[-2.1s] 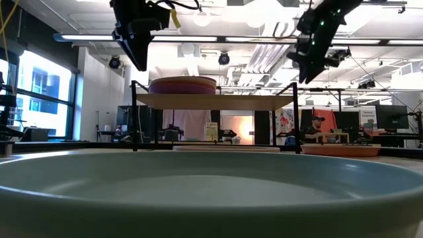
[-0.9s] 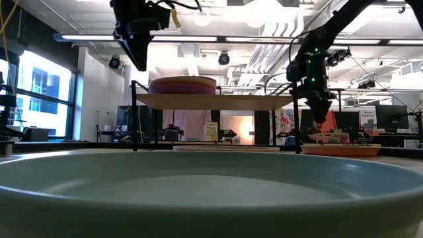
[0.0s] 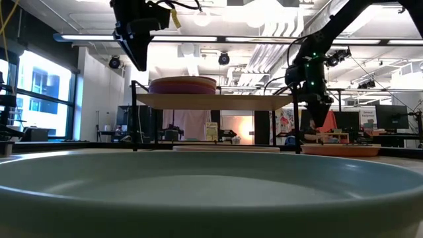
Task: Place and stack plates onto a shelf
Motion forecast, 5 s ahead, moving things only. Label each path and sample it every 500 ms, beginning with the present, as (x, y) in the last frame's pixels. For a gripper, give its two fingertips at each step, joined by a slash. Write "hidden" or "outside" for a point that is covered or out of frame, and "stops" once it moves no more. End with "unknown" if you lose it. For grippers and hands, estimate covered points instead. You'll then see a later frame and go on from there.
orange plate: (340, 150) (340, 150) (340, 150) (340, 150) (340, 150) (340, 150) (340, 148) (339, 145) (338, 141) (339, 145) (340, 149)
robot's right gripper: (317, 128)/(319, 128) (314, 133)/(316, 133) (317, 140)/(318, 139) (318, 141)/(318, 141) (321, 145)/(322, 145) (323, 150)/(323, 150) (323, 150)/(323, 150) (332, 148)/(332, 148) (337, 130)/(337, 130) (333, 121)/(333, 121) (318, 132)/(320, 132)

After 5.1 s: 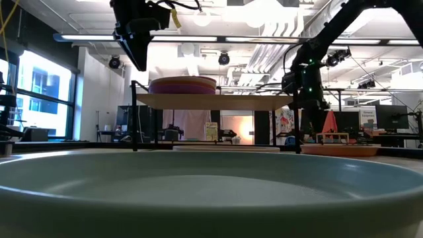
orange plate: (340, 150) (340, 150) (340, 150) (339, 150) (335, 149) (340, 144) (338, 138) (339, 132) (337, 125) (336, 117) (331, 111)
robot's right gripper: (317, 134)/(319, 134) (320, 142)/(321, 142) (325, 149)/(326, 148) (327, 152)/(328, 152) (338, 149)/(338, 149) (345, 137)/(345, 137) (343, 127)/(343, 127) (347, 113)/(347, 113) (347, 104)/(347, 104) (344, 96)/(344, 96) (337, 91)/(337, 91)

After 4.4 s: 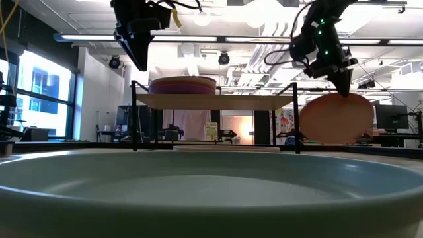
orange plate: (336, 118) (332, 112) (328, 106) (327, 85) (324, 73) (299, 39) (276, 47) (257, 68) (251, 83) (250, 90) (249, 91)
robot's right gripper: (345, 97)/(345, 97) (338, 91)/(338, 91) (342, 85)/(342, 85) (344, 67)/(344, 67) (343, 56)/(343, 56) (323, 26)/(323, 26) (299, 41)/(299, 41) (280, 61)/(280, 61) (271, 78)/(271, 78) (269, 91)/(269, 91) (265, 91)/(265, 91)

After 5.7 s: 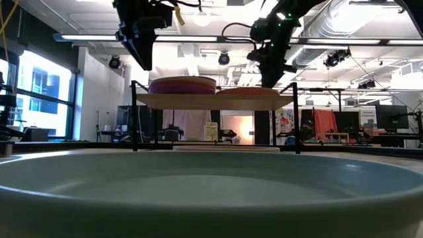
beige plate: (226, 152) (226, 152) (226, 152) (226, 152) (226, 152) (226, 152) (227, 152) (229, 152) (230, 153) (216, 148) (204, 120)
pale green plate: (204, 195) (204, 195) (204, 195) (204, 195) (204, 195) (204, 195) (204, 195) (204, 195) (204, 195) (202, 202) (201, 206)
robot's left gripper: (147, 70)/(150, 70) (149, 70)/(153, 68) (164, 77)/(169, 74) (161, 112)/(166, 110) (169, 117)/(176, 115) (176, 121)/(185, 119) (174, 144)/(183, 143) (175, 157)/(184, 156) (181, 156)/(182, 156) (173, 149)/(173, 149) (169, 115)/(169, 115)
robot's right gripper: (263, 91)/(266, 91) (275, 66)/(278, 68) (267, 50)/(269, 53) (265, 32)/(268, 36) (275, 6)/(278, 11) outside/(281, 5) outside/(280, 4) outside/(281, 4) outside/(281, 3) outside/(282, 2) outside

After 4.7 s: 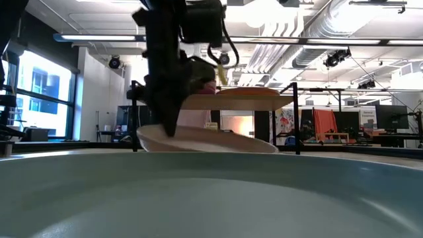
beige plate: (208, 144) (201, 104) (188, 58) (185, 49) (188, 55) (191, 59) (192, 59) (199, 62) (227, 70) (241, 68) (247, 71)
robot's left gripper: (170, 136)/(170, 136) (170, 97)/(170, 97) (161, 56)/(162, 56) (162, 55)/(162, 55) (164, 59)/(164, 59) (166, 61)/(166, 61) (166, 61)/(167, 61) (170, 59)/(174, 55) (170, 56)/(175, 51) (169, 60)/(174, 55) (169, 60)/(174, 55)
robot's right gripper: outside/(283, 1) outside/(284, 1) (283, 14)/(286, 19) (242, 22)/(250, 29) (233, 39)/(241, 44) (230, 52)/(235, 55) (230, 53)/(231, 53) (234, 54)/(234, 54) (257, 60)/(257, 60) (262, 60)/(262, 60) (264, 68)/(264, 68)

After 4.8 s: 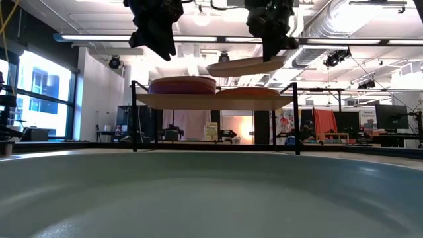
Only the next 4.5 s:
beige plate: (246, 67) (248, 77) (250, 87) (248, 89) stops
robot's left gripper: (169, 60)/(174, 55) (169, 60)/(174, 56) (169, 62)/(173, 59) (169, 63)/(173, 60) (169, 63)/(173, 60) (169, 63)/(173, 60) (168, 63)/(173, 60) (162, 64)/(166, 60) (156, 55)/(159, 50) (135, 37)/(134, 27)
robot's right gripper: (266, 63)/(266, 63) (271, 73)/(271, 73) (272, 87)/(272, 87) (269, 89)/(269, 89) (270, 90)/(270, 90) (267, 89)/(270, 91) (270, 85)/(275, 88) (275, 63)/(278, 68) (290, 31)/(292, 39) outside/(332, 6)

